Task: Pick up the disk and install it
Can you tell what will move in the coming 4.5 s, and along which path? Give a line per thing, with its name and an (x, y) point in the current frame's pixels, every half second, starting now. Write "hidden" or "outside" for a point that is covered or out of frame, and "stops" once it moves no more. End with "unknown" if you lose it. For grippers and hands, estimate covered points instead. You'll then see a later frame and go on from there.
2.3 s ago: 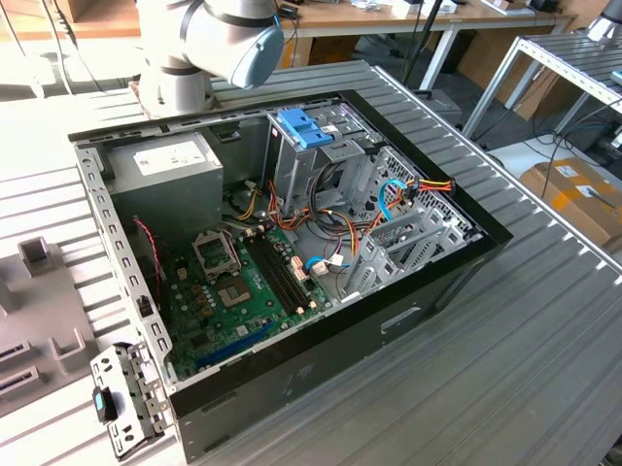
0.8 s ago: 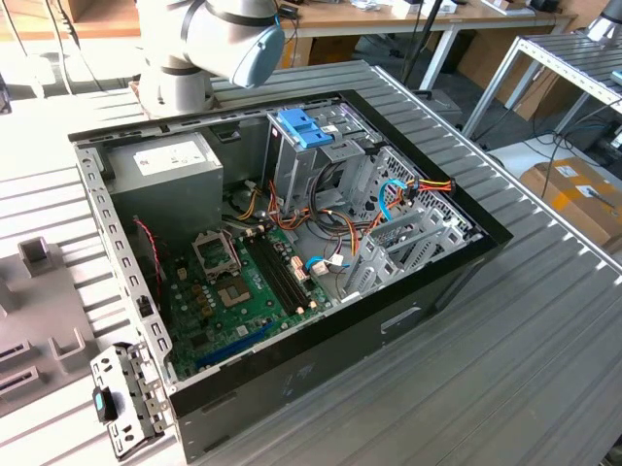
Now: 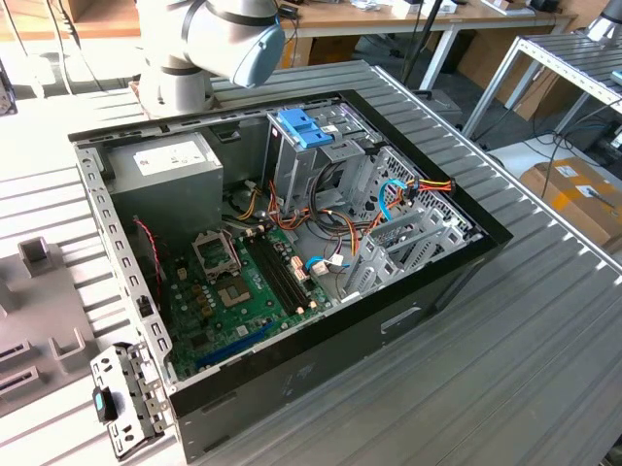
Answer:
silver hard disk drive: (6, 91) (8, 87) (9, 83) (11, 78) (13, 74) (17, 69) (21, 64) (25, 61) (30, 60) (33, 59)

